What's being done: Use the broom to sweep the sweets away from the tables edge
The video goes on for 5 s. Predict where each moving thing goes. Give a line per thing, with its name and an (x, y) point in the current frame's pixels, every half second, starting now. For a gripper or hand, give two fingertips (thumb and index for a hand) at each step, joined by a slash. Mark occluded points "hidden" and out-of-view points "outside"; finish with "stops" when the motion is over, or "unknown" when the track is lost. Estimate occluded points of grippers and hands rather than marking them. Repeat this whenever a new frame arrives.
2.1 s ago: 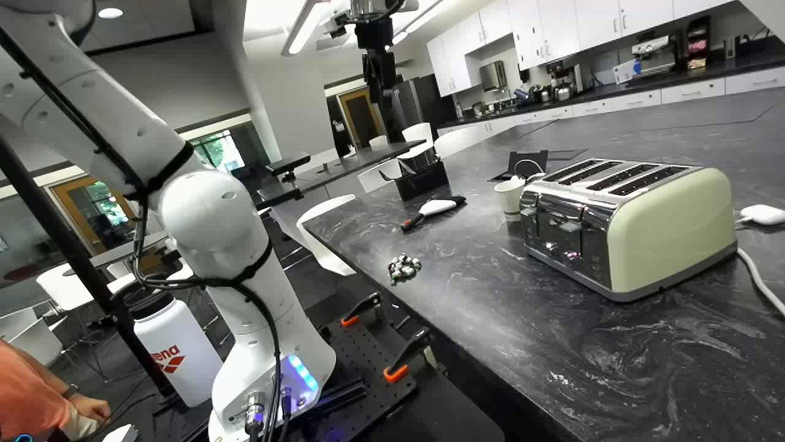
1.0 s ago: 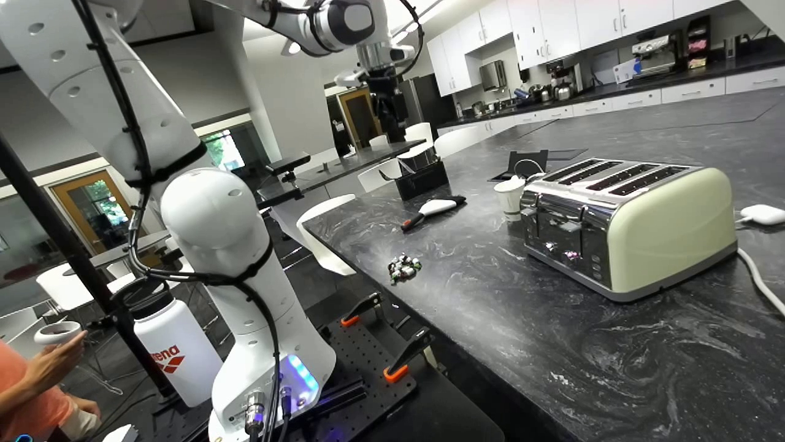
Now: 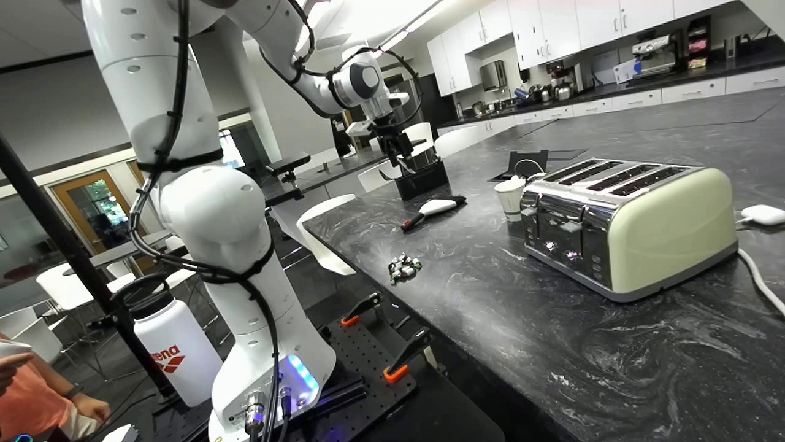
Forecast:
small white hand broom with black bristles: (434, 210) (434, 210) (434, 210) (434, 210) (434, 210) (434, 210) (434, 210) (434, 210) (434, 210) (440, 201) (443, 171)
human hand (holding controller) on the left: (5, 354)/(32, 355) (16, 357)/(49, 356) (35, 359)/(70, 358) (32, 364)/(69, 360) (29, 368)/(66, 364) (30, 372)/(67, 368) (32, 374)/(69, 370) (33, 374)/(70, 372) (32, 374)/(66, 373) (2, 345)/(26, 347) outside
gripper: (410, 167)/(396, 166) (413, 183)/(400, 180) (413, 202)/(401, 199) (416, 209)/(405, 205) (414, 213)/(400, 210) (417, 217)/(403, 216) (420, 218)/(406, 217) (422, 218)/(408, 217) (419, 223)/(412, 223) (423, 212)/(417, 212) (424, 181)/(417, 181)

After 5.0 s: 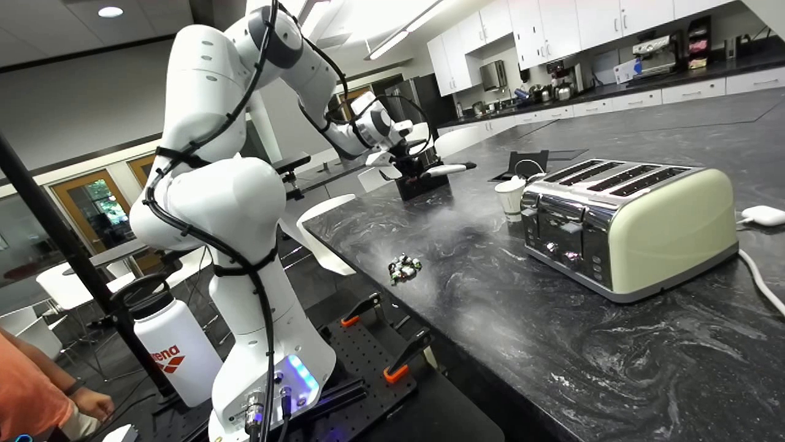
small white hand broom with black bristles: (443, 171) (430, 175) (417, 180) (407, 186) (404, 196) (397, 202) (385, 205) (373, 207) (370, 209) (376, 214) (382, 222)
human hand (holding controller) on the left: outside outside outside (7, 351)/(29, 351) (9, 360)/(33, 371) (9, 363)/(35, 378) (9, 358)/(37, 370) (8, 354)/(39, 361) (15, 356)/(45, 372) (9, 365)/(34, 385) (4, 379)/(27, 399)
gripper: (424, 181)/(417, 181) (405, 177)/(397, 178) (392, 179)/(383, 180) (397, 181)/(388, 184) (406, 184)/(396, 190) (408, 185)/(399, 191) (409, 182)/(401, 188) (390, 180)/(385, 185) (390, 182)/(387, 185) (392, 185)/(391, 188) (398, 186)/(402, 188)

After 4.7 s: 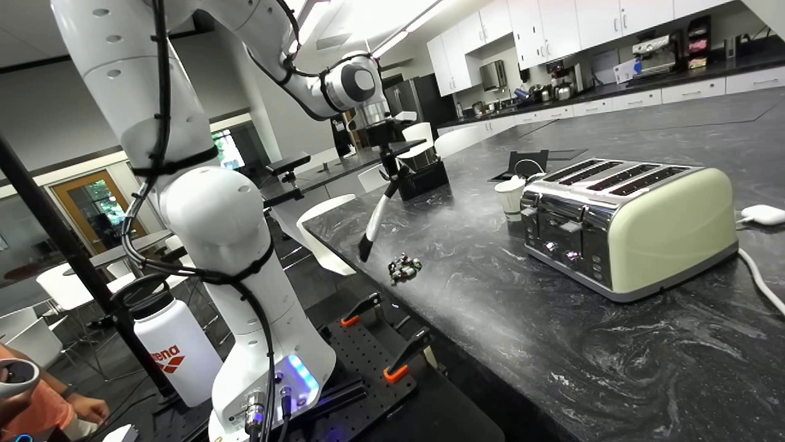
small white hand broom with black bristles: (380, 216) (384, 228) (381, 233) (385, 238) (389, 244) (393, 245) (398, 245) (406, 243) (416, 237) (425, 231) (435, 224)
pile of wrapped sweets: (404, 268) (404, 268) (404, 268) (404, 268) (404, 268) (404, 268) (406, 268) (411, 265) (420, 260) (430, 254) (439, 248)
human hand (holding controller) on the left: (5, 372)/(29, 392) (2, 384)/(24, 404) outside outside (1, 398)/(15, 410) (6, 399)/(26, 405) (14, 402)/(46, 397) (30, 396)/(67, 388) (51, 388)/(85, 377) (69, 380)/(102, 367) (88, 371)/(119, 358)
gripper: (395, 185)/(397, 187) (399, 190)/(404, 191) (397, 197)/(402, 197) (398, 203)/(402, 204) (404, 206)/(409, 208) (407, 210)/(412, 212) (415, 208)/(420, 210) (421, 208)/(428, 208) (431, 201)/(438, 202) (438, 195)/(446, 195) (447, 190)/(455, 190)

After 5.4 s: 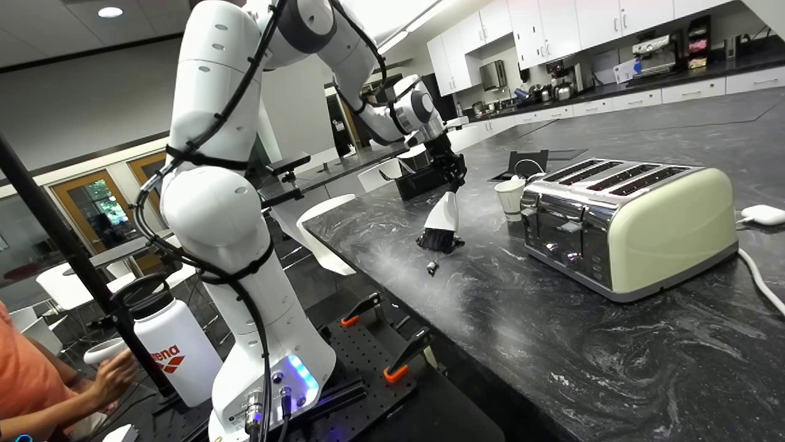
small white hand broom with black bristles: (443, 220) (455, 209) (442, 203) (426, 198) (416, 203) (422, 220) (431, 232) (434, 236) (439, 231) (442, 222) (440, 214)
human hand (holding controller) on the left: (104, 362)/(130, 349) (104, 345)/(127, 338) (90, 335)/(118, 333) (67, 340)/(102, 338) (37, 375)/(76, 368) (26, 398)/(66, 387) (34, 398)/(73, 384) (56, 387)/(93, 372) (85, 370)/(116, 356) (106, 350)/(130, 343) (96, 341)/(121, 337)
gripper: (454, 184)/(461, 184) (461, 176)/(470, 175) (447, 171)/(455, 169) (432, 166)/(440, 164) (419, 170)/(428, 167) (430, 190)/(440, 187) (436, 197)/(446, 195) (438, 202)/(449, 200) (440, 197)/(450, 195) (443, 189)/(452, 187) (442, 185)/(452, 182)

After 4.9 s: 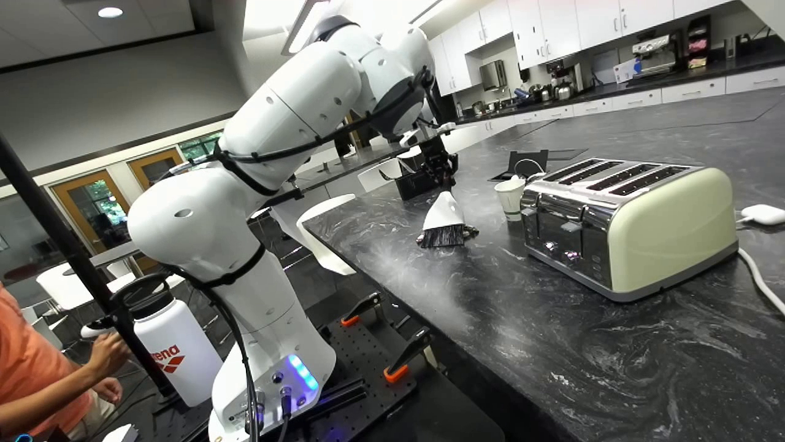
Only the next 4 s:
small white hand broom with black bristles: (444, 216) (428, 209) (413, 201) (415, 224) (432, 250) (440, 263) (446, 275) stops
human hand (holding controller) on the left: (103, 338)/(126, 334) (78, 349)/(106, 345) (52, 360)/(85, 356) (45, 401)/(80, 393) (53, 423)/(88, 415) (64, 424)/(98, 416) (76, 422)/(107, 415) outside outside
human hand on the right: (109, 399)/(120, 395) (109, 402)/(120, 398) (109, 406)/(120, 401) (106, 409)/(118, 405) (100, 412)/(111, 408) (97, 411)/(108, 407) (94, 409)/(106, 405) (99, 411)/(111, 407) (104, 413)/(116, 408)
gripper: (444, 186)/(453, 184) (432, 174)/(441, 172) (412, 167)/(421, 163) (411, 191)/(422, 186) (425, 218)/(437, 212) (432, 237)/(444, 232) (438, 244)/(451, 238) (440, 232)/(466, 220) (418, 185)/(443, 179)

